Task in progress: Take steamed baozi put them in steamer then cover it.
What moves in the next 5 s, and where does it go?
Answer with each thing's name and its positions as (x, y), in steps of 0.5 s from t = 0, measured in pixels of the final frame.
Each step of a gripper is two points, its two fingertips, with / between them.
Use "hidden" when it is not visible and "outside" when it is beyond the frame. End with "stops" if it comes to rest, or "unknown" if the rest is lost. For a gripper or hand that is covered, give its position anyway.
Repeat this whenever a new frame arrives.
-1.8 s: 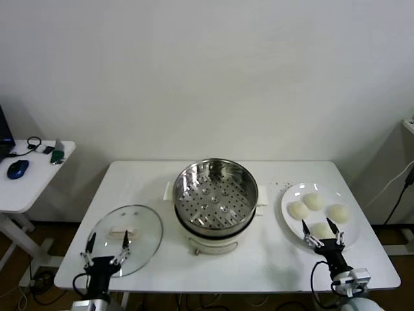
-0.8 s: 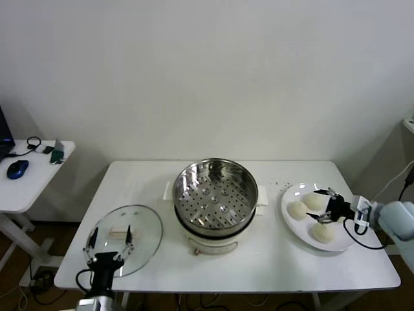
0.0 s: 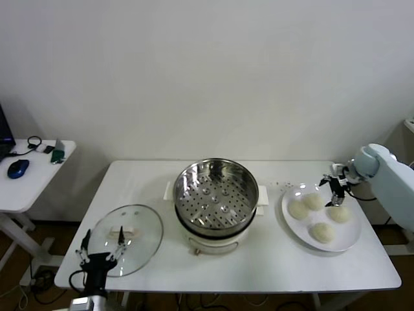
white baozi: (314, 201) (314, 201) (314, 201) (315, 199) (310, 186) (286, 158) (249, 151) (224, 171) (214, 182) stops
robot's left gripper: (89, 230)/(120, 227) (88, 229)/(119, 226) (86, 230)/(117, 227) (86, 232)/(117, 228) (82, 235)/(114, 231) (82, 238)/(114, 234) (87, 235)/(118, 231) (84, 235)/(116, 232) (85, 233)/(117, 230) (86, 234)/(118, 231) (89, 234)/(121, 231)
robot's right gripper: (319, 186)/(325, 206) (315, 190)/(321, 209) (312, 193)/(319, 211) (314, 193)/(320, 209) (310, 174)/(318, 190) (271, 138)/(285, 152) (223, 152)/(244, 158) (206, 174)/(227, 175) (201, 182)/(224, 183) (214, 170)/(238, 173) (261, 159)/(279, 176)

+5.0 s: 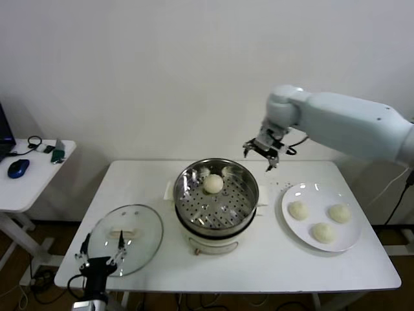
white baozi: (298, 209) (298, 209) (298, 209) (298, 209) (297, 209) (287, 185) (274, 156) (234, 159) (206, 181) (197, 197) (197, 202)
robot's right gripper: (261, 159)/(279, 176) (292, 186)/(302, 207) (299, 198)/(305, 219) (297, 200)/(303, 220) (298, 201)/(302, 218) (296, 185)/(298, 201) (268, 146)/(268, 163) (227, 154)/(227, 171) (202, 181)/(204, 198) (197, 191)/(201, 210) (202, 186)/(208, 206)

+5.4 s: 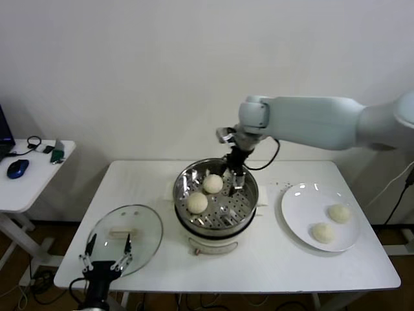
white baozi: (323, 232) (323, 232) (323, 232) (323, 232) (323, 232) (320, 227) (307, 200) (283, 181) (242, 185) (221, 203) (219, 212)
robot's left gripper: (96, 234)/(128, 234) (95, 235)/(127, 234) (94, 242)/(126, 241) (93, 246)/(126, 245) (93, 248)/(124, 247) (92, 248)/(124, 246) (91, 248)/(123, 246) (93, 248)/(125, 247) (89, 250)/(122, 249) stops
robot's right gripper: (232, 173)/(241, 194) (287, 177)/(297, 199) (315, 205)/(324, 228) (322, 217)/(331, 239) (320, 221)/(328, 242) (318, 222)/(326, 240) (304, 193)/(317, 210) (270, 171)/(292, 181) (224, 185)/(247, 186) (208, 213)/(230, 209) (208, 218)/(232, 213)

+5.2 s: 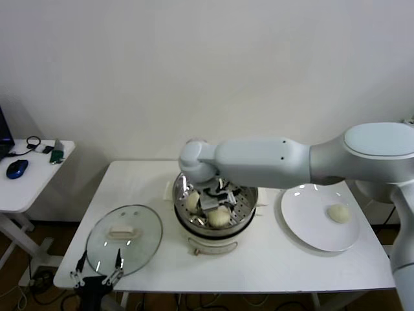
white baozi: (339, 213) (339, 213) (339, 213) (339, 213) (339, 213) (339, 213) (336, 207) (333, 197) (322, 180) (277, 151) (247, 165)
robot's left gripper: (86, 251)/(119, 249) (86, 251)/(119, 249) (91, 247)/(123, 246) (87, 244)/(120, 243) (88, 245)/(120, 243) (88, 245)/(120, 244) (88, 246)/(120, 244) (87, 247)/(119, 245) (88, 247)/(121, 246) (94, 244)/(126, 243) (95, 240)/(128, 240)
robot's right gripper: (208, 217)/(234, 211) (220, 188)/(246, 190) (272, 168)/(289, 187) (318, 189)/(328, 210) (338, 199)/(346, 220) (335, 203)/(343, 224) (334, 204)/(342, 224) (337, 202)/(343, 219) (315, 168)/(318, 185) (271, 139)/(273, 156) (243, 160)/(246, 178)

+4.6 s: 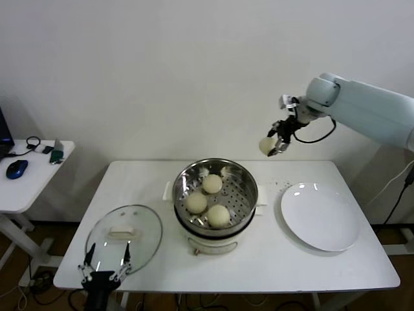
white baozi: (268, 146) (242, 170) (235, 191) (237, 196) stops
robot's left gripper: (95, 243)/(127, 243) (94, 241)/(127, 240) (93, 240)/(125, 239) (93, 239)/(126, 238) (91, 238)/(124, 236) (91, 232)/(124, 231) (88, 228)/(122, 231) (91, 218)/(116, 230) (112, 219)/(122, 235) (120, 221)/(124, 237) (121, 216)/(124, 232)
robot's right gripper: (264, 139)/(265, 157) (240, 165)/(243, 184) (236, 185)/(239, 203) (236, 186)/(240, 207) (243, 174)/(247, 196) (246, 146)/(241, 168) (285, 135)/(268, 151) (326, 150)/(304, 158) (344, 181)/(320, 183) (353, 195)/(327, 195) (354, 200)/(328, 200)

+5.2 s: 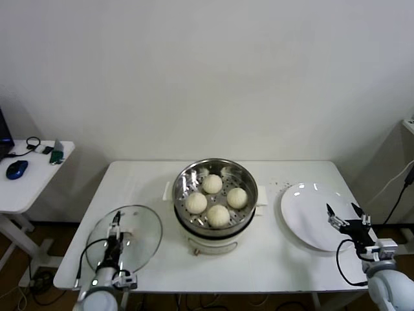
glass lid: (125, 240) (125, 240) (124, 240) (118, 235) (116, 217) (114, 200) (129, 185) (167, 178) (194, 183) (205, 188) (215, 194)
robot's left gripper: (121, 213)/(124, 229) (123, 211)/(126, 225) (125, 217)/(126, 222) (120, 214)/(121, 215) (92, 199)/(93, 200) (87, 180)/(88, 181) (125, 159)/(126, 160) (166, 153)/(166, 154) (197, 157)/(197, 159) (212, 161)/(213, 162) (217, 168)/(217, 170)
robot's right gripper: (353, 202)/(328, 203) (355, 207)/(329, 207) (353, 208)/(327, 208) (355, 206)/(329, 206) (351, 201)/(325, 203) (335, 195)/(312, 199) (328, 196)/(305, 201) (332, 194)/(309, 198) (333, 191)/(310, 195) stops

